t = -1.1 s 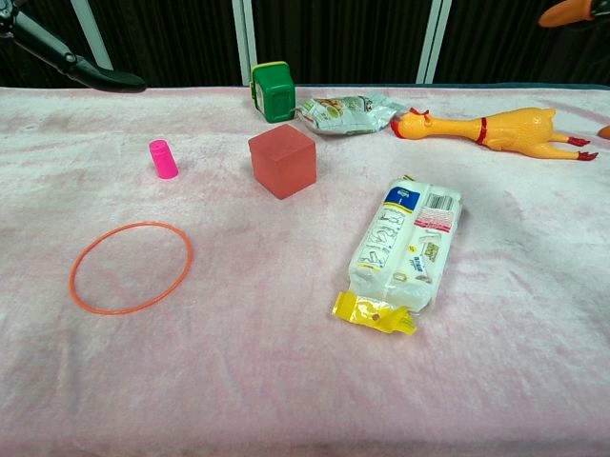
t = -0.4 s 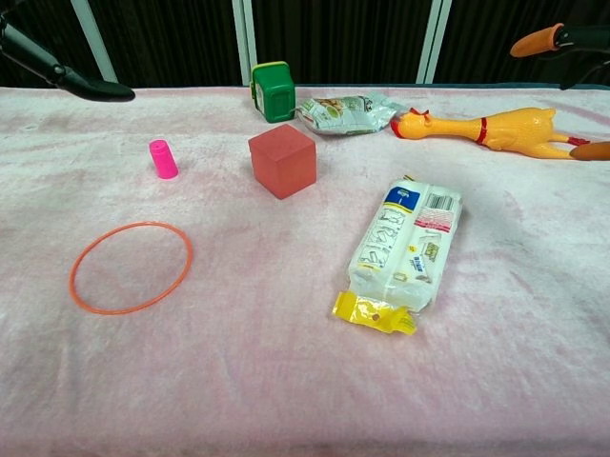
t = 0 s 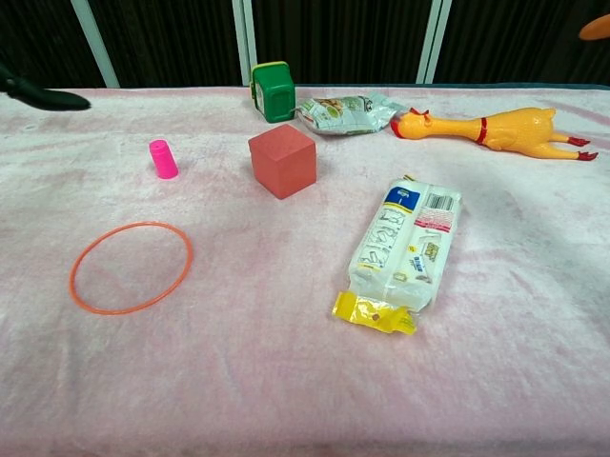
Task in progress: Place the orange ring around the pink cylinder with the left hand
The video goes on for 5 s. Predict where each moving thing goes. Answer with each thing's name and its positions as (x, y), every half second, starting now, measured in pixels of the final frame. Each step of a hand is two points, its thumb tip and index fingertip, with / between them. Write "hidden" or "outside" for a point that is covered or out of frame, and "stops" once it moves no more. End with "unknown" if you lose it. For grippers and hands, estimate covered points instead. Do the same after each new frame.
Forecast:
orange ring: (131, 268) (131, 268) (131, 268) (131, 268) (131, 268) (131, 268) (131, 268) (131, 268) (129, 264) (126, 256) (123, 192)
left robot hand: (89, 104)/(24, 0) outside outside (39, 291)/(48, 267) (70, 307)/(80, 288) (80, 311)/(88, 297) (83, 312)/(91, 302) (84, 310)/(90, 304) (82, 309)/(87, 305) (81, 306)/(85, 301) (84, 244)/(87, 238)

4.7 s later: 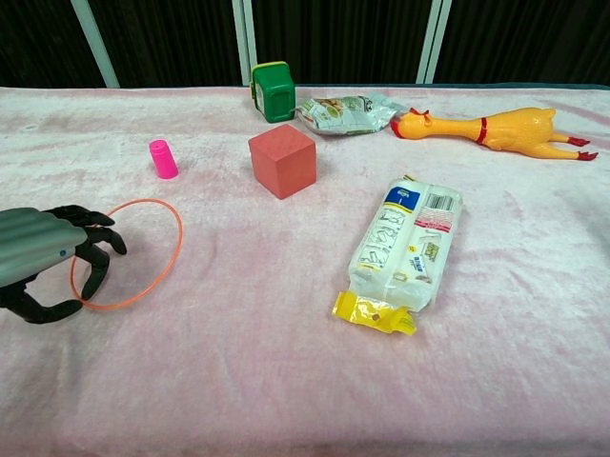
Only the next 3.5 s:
orange ring: (126, 253) (122, 151) (128, 104) (139, 121) (153, 153) (162, 170) stops
left robot hand: (81, 304)/(85, 298) (86, 204)/(89, 198) (101, 152)/(103, 147) (119, 161)/(121, 156) (132, 182)/(136, 171) (125, 179)/(135, 159) (106, 161)/(120, 137) outside

